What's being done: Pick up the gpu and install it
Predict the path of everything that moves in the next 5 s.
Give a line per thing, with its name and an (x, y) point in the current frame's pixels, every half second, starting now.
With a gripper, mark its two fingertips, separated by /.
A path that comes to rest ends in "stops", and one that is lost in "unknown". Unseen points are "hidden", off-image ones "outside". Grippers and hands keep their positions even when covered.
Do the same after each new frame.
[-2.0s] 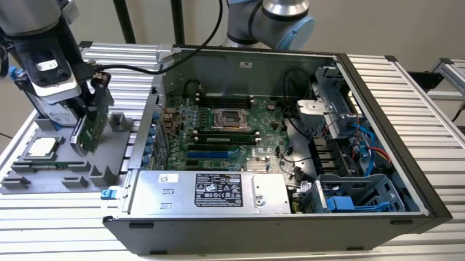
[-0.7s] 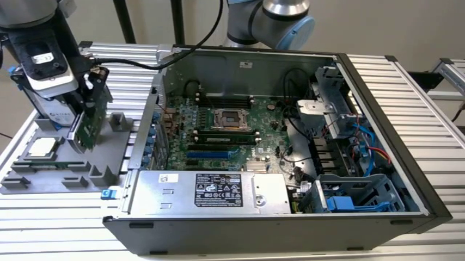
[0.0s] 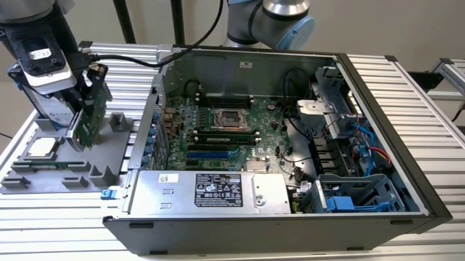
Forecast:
green graphics card: (89, 117) (88, 115) (87, 114) (86, 113) (86, 112) (85, 111) (84, 110) (84, 109) (83, 108) stops
gripper: (88, 112)/(88, 112) (88, 111)/(88, 111) (87, 109)/(87, 109) (86, 108)/(86, 108) (85, 106)/(85, 106) (85, 105)/(85, 105) (84, 104)/(84, 104) (83, 103)/(83, 103) (83, 101)/(83, 101) stops

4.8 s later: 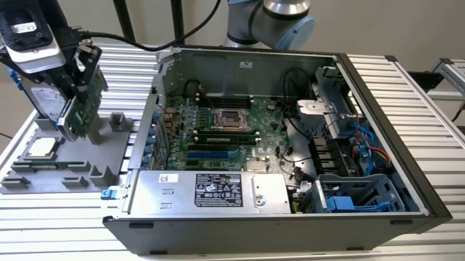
green graphics card: (82, 106) (82, 104) (81, 103) (80, 102) (80, 101) (79, 100) (79, 99) (78, 98) (77, 96) stops
gripper: (82, 100)/(82, 100) (81, 99)/(81, 99) (81, 97)/(81, 97) (80, 96)/(80, 96) (80, 96)/(80, 96) (79, 95)/(79, 95) (79, 94)/(79, 94) (78, 92)/(78, 92) (77, 91)/(77, 91) stops

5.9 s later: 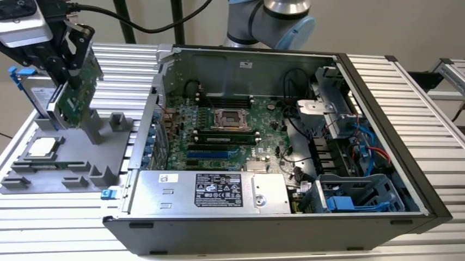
green graphics card: (75, 91) (74, 90) (73, 89) (73, 88) (73, 87) (71, 85) stops
gripper: (74, 85)/(74, 85) (73, 84)/(73, 84) (73, 83)/(73, 83) (73, 83)/(73, 83) (72, 81)/(72, 81) (71, 80)/(71, 80) (71, 79)/(71, 79) stops

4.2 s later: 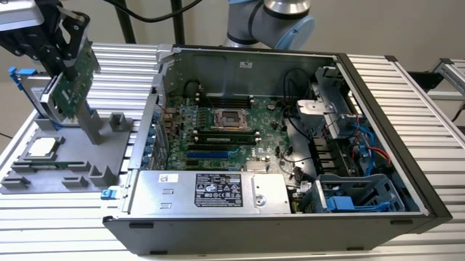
green graphics card: (70, 83) (69, 82) (69, 82) (69, 81) (68, 80) (67, 78) (66, 76) (65, 74) (64, 72) stops
gripper: (70, 77)/(70, 77) (69, 77)/(69, 77) (69, 76)/(69, 76) (69, 75)/(69, 75) (68, 75)/(68, 75) (67, 72)/(67, 72) (65, 69)/(65, 69) (64, 68)/(64, 68) (64, 66)/(64, 66) stops

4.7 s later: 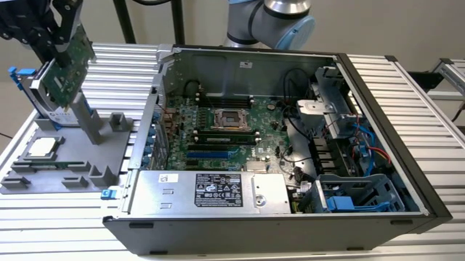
green graphics card: (62, 70) (62, 70) (62, 69) (62, 68) (60, 65) (58, 63) (57, 62) stops
gripper: (63, 64)/(63, 64) (62, 63)/(62, 63) (62, 63)/(62, 63) (61, 61)/(61, 61) (60, 59)/(60, 59) (59, 57)/(59, 57) (58, 55)/(58, 55) stops

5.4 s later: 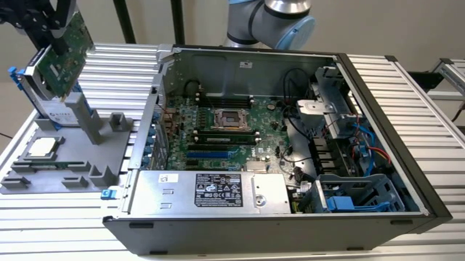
green graphics card: (59, 59) (60, 59) (61, 59) (62, 59) (64, 59) (66, 59) (68, 59) (70, 59) (72, 59) (75, 59) (77, 59)
gripper: (59, 52)/(59, 52) (60, 52)/(60, 52) (61, 52)/(61, 52) (62, 52)/(62, 52) (64, 52)/(64, 52) (67, 52)/(67, 52) (68, 52)/(68, 52) (69, 52)/(69, 52) (72, 52)/(72, 52) (75, 52)/(75, 52) (78, 52)/(78, 52)

